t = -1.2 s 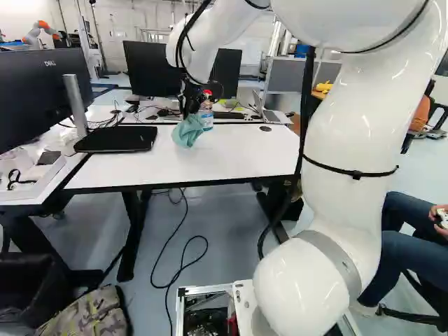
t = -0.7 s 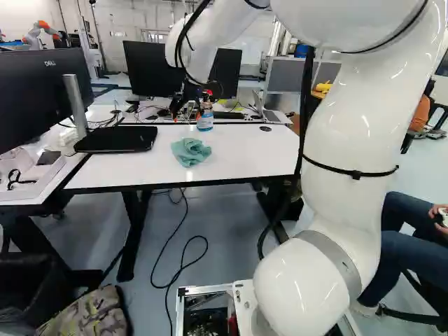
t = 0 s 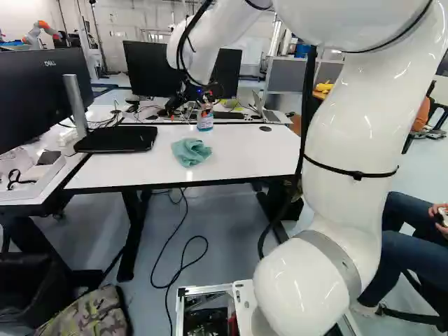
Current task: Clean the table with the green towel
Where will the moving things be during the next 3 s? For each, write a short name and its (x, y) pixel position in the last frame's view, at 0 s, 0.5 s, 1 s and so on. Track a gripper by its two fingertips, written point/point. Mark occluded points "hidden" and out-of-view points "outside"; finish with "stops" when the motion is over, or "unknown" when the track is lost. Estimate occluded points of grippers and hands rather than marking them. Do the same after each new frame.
robot's right gripper: (172, 120)/(201, 118) (177, 122)/(205, 119) (184, 125)/(212, 123) (195, 130)/(222, 128) (207, 137)/(235, 135) (217, 143)/(246, 142) (224, 149)/(253, 148)

